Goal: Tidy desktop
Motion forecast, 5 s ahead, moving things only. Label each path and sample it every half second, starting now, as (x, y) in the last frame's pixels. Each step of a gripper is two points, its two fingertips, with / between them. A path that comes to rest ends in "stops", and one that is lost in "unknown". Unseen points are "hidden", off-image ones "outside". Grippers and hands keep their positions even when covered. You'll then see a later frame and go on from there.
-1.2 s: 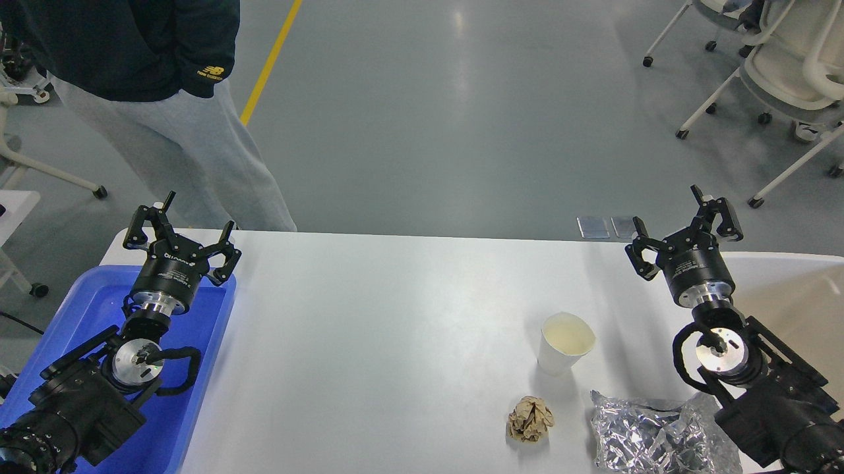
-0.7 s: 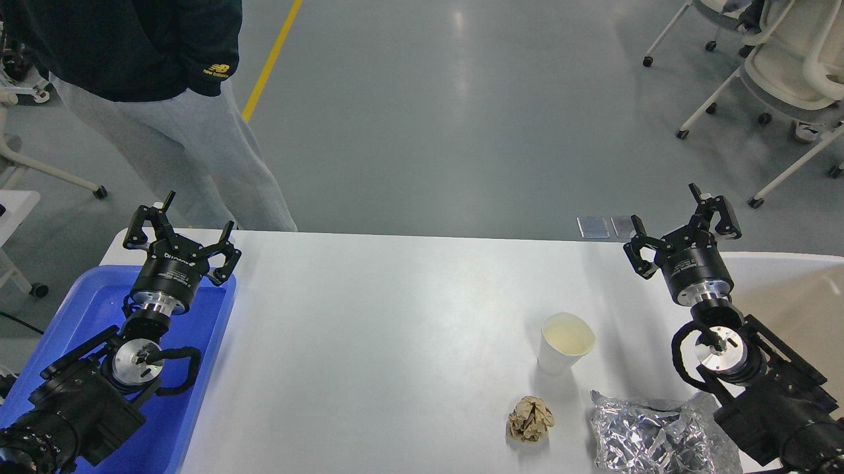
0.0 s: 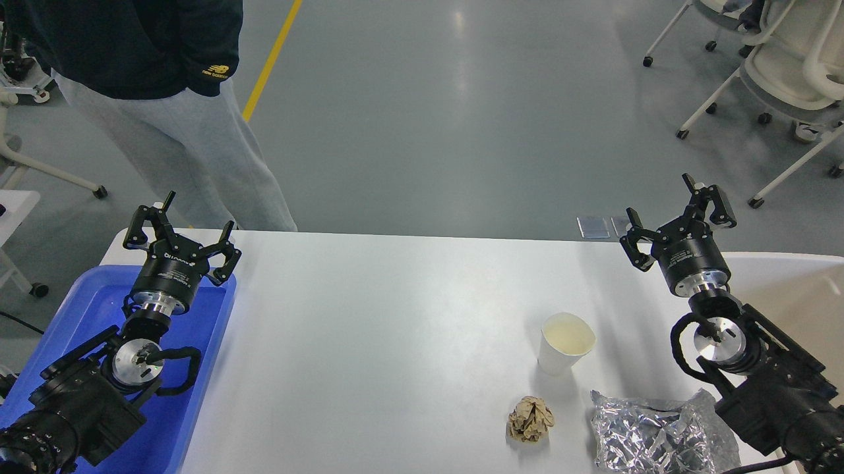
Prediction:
white paper cup: (564, 344) (564, 344) (564, 344) (564, 344) (564, 344) (564, 344) (564, 344) (564, 344) (566, 333) (570, 319) (595, 276)
robot's right gripper: (693, 177)/(641, 206) (695, 170)/(642, 200) (671, 176)/(623, 209) (643, 171)/(614, 218) (596, 221)/(611, 259) (569, 266)/(605, 279) (560, 312)/(601, 308) (569, 324)/(592, 320) (570, 328)/(570, 328) (573, 314)/(573, 314) (608, 254)/(608, 254)

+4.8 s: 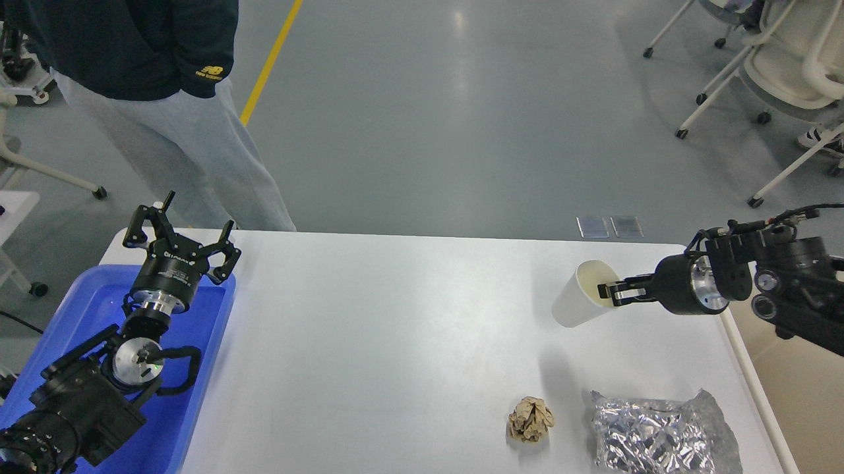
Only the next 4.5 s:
white paper cup: (584, 294) (622, 244) (680, 218) (760, 241) (835, 265) (839, 305) (840, 337) hidden hidden hidden
robot's right gripper: (593, 279)/(593, 279) (626, 222)/(626, 222) (683, 202)/(683, 202) (789, 201)/(789, 201) outside outside outside outside outside (804, 222)/(771, 267)

